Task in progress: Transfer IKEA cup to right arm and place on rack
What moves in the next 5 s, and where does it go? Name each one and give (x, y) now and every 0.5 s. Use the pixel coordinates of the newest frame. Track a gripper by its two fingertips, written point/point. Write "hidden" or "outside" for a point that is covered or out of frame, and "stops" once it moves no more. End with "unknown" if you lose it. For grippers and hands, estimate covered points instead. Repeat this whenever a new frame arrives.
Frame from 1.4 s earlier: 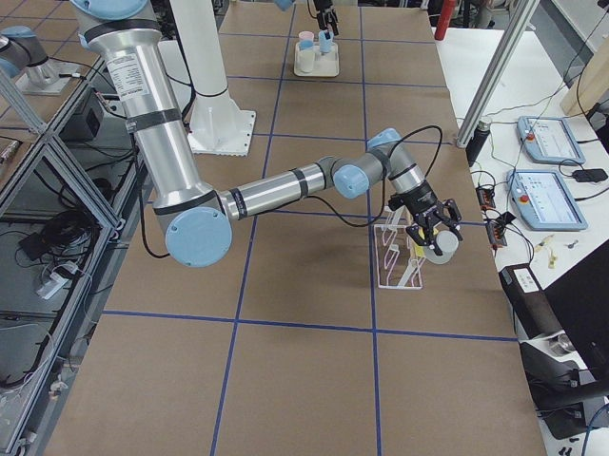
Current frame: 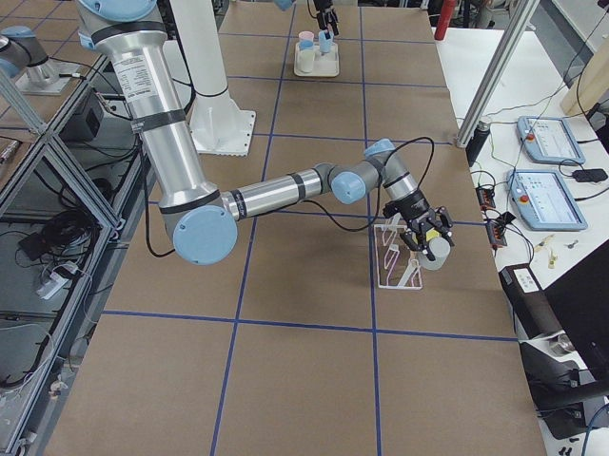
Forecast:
robot's right gripper: (434, 260)/(450, 247) (432, 261)/(448, 249) (432, 261)/(448, 249) (430, 261)/(449, 247) (429, 256)/(451, 239) (419, 234)/(445, 216) (395, 206)/(424, 198) (363, 168)/(387, 173) (347, 155)/(368, 163) stops

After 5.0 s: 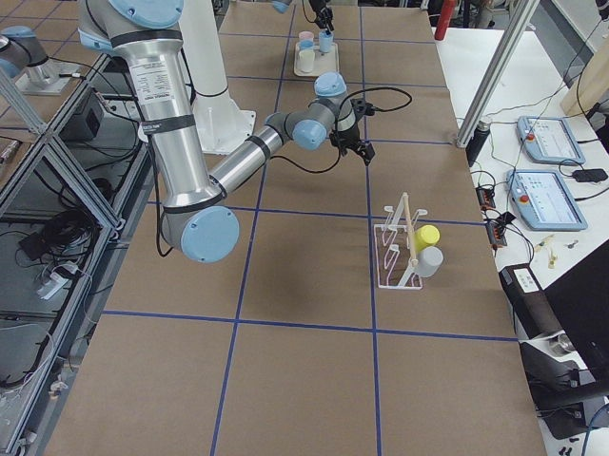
light blue cup: (325, 42) (332, 34) (338, 26) (341, 24) (339, 28) (337, 32) (330, 42) (319, 57) (313, 63) (308, 69) (308, 73)
robot's left gripper: (332, 32)/(328, 37) (329, 36)/(328, 36) (338, 25)/(338, 25) (345, 10)/(345, 10) (342, 4)/(342, 4) (341, 22)/(341, 21) (330, 46)/(330, 46) (320, 58)/(320, 58) (312, 66)/(312, 66) (308, 70)/(308, 70) (311, 77)/(311, 77)
robot's right gripper: (346, 155)/(367, 163) (346, 155)/(367, 163) (345, 152)/(366, 160) (340, 138)/(362, 145) (330, 127)/(351, 135) (313, 110)/(333, 117) (301, 93)/(321, 99) (295, 85)/(316, 92) stops

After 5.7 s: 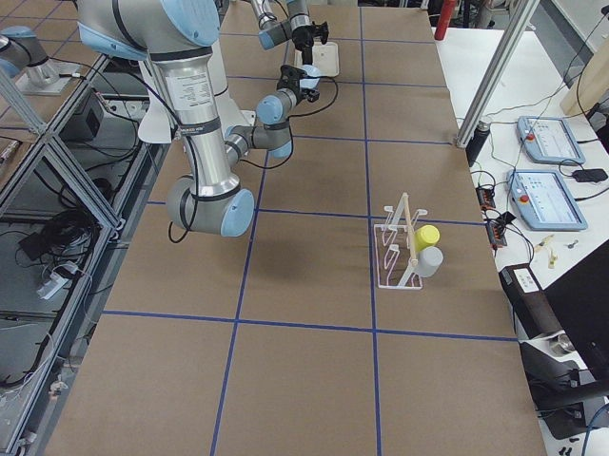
light blue cup: (309, 78) (309, 78) (309, 79) (318, 92) (338, 118) (365, 148) (392, 161) (419, 173) (430, 182) (429, 191) (428, 199)
robot's left gripper: (311, 79)/(311, 79) (310, 79)/(310, 79) (310, 80)/(311, 74) (318, 74)/(318, 65) (333, 54)/(328, 52) (338, 30)/(330, 32) stops
robot's right gripper: (295, 82)/(315, 89) (297, 82)/(314, 88) (299, 83)/(314, 88) (305, 93)/(320, 97) (329, 127)/(344, 129) (355, 153)/(370, 153) (385, 173)/(403, 167) (414, 185)/(435, 174) (425, 185)/(444, 172) (423, 197)/(441, 185) (421, 204)/(439, 193)

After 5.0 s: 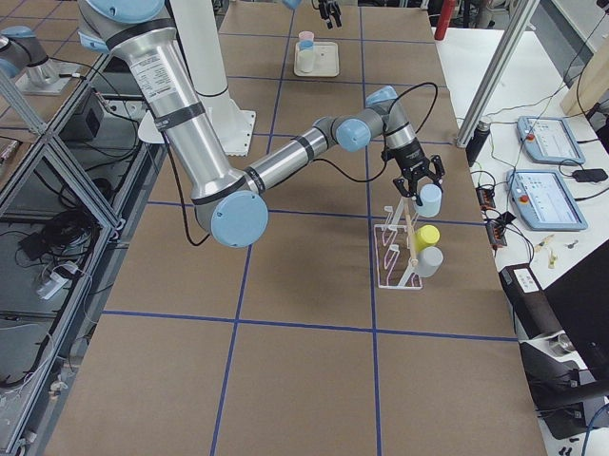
light blue cup: (428, 199) (426, 202) (423, 205) (420, 218) stops
robot's left gripper: (339, 29)/(330, 31) (339, 29)/(330, 31) (339, 29)/(330, 31) (339, 29)/(330, 31) (339, 29)/(330, 31) (338, 28)/(330, 30) (336, 26)/(328, 30) (328, 28)/(320, 33) (320, 36)/(311, 43) (315, 37)/(306, 45) (313, 43)/(309, 46)
robot's right gripper: (421, 205)/(439, 193) (419, 207)/(437, 196) (417, 209)/(434, 198) (414, 212)/(434, 200) (412, 204)/(436, 189) (401, 176)/(428, 163) (389, 147)/(414, 142) (369, 123)/(390, 130) (362, 118)/(381, 127) stops

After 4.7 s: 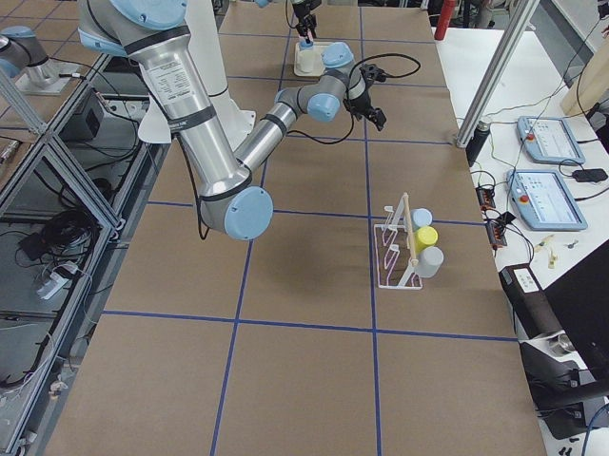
light blue cup: (306, 50) (312, 48) (318, 46) (325, 44) (339, 37) (344, 38) (336, 49) (331, 63) (327, 79) (323, 85) (322, 88)
robot's left gripper: (315, 38)/(307, 45) (312, 45)/(310, 47) (312, 48)/(312, 48) (329, 36)/(329, 37) (347, 26)/(347, 26) (347, 31)/(347, 31) (336, 46)/(336, 46) (331, 65)/(331, 65) (328, 76)/(328, 75) (324, 82)/(324, 82) (321, 86)/(321, 86)
robot's right gripper: (361, 120)/(380, 129) (360, 120)/(380, 129) (360, 119)/(379, 128) (354, 120)/(373, 128) (347, 116)/(366, 124) (345, 120)/(365, 128) (337, 124)/(357, 131) (326, 112)/(347, 117) (317, 101)/(336, 106) (313, 96)/(334, 101) (312, 95)/(332, 99)

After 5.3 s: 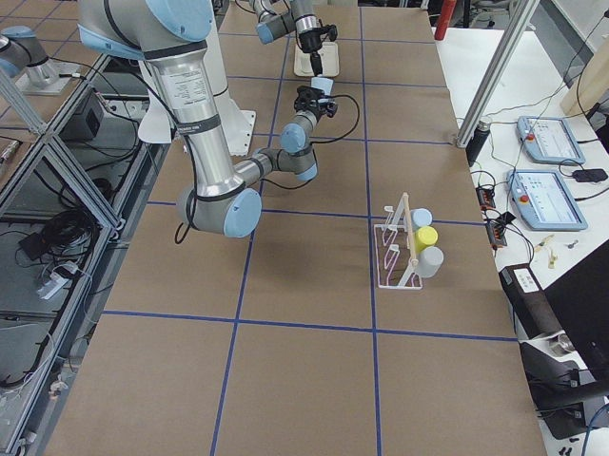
light blue cup: (321, 90) (321, 90) (321, 90) (322, 90) (330, 96) (342, 106) (355, 117) (362, 121) (372, 144) (380, 168) (386, 185)
robot's left gripper: (321, 87)/(321, 87) (322, 87)/(322, 87) (322, 87)/(322, 87) (322, 88)/(322, 88) (326, 83)/(326, 81) (332, 70)/(330, 70) (342, 48)/(336, 55) (351, 27)/(344, 38) (352, 15)/(344, 26) stops
robot's right gripper: (312, 95)/(332, 99) (312, 95)/(332, 100) (312, 95)/(331, 99) (313, 95)/(330, 99) (315, 97)/(331, 101) (330, 114)/(346, 118) (348, 127)/(364, 129) (352, 129)/(368, 128) (371, 155)/(389, 146) (380, 179)/(399, 164) (379, 196)/(398, 181)

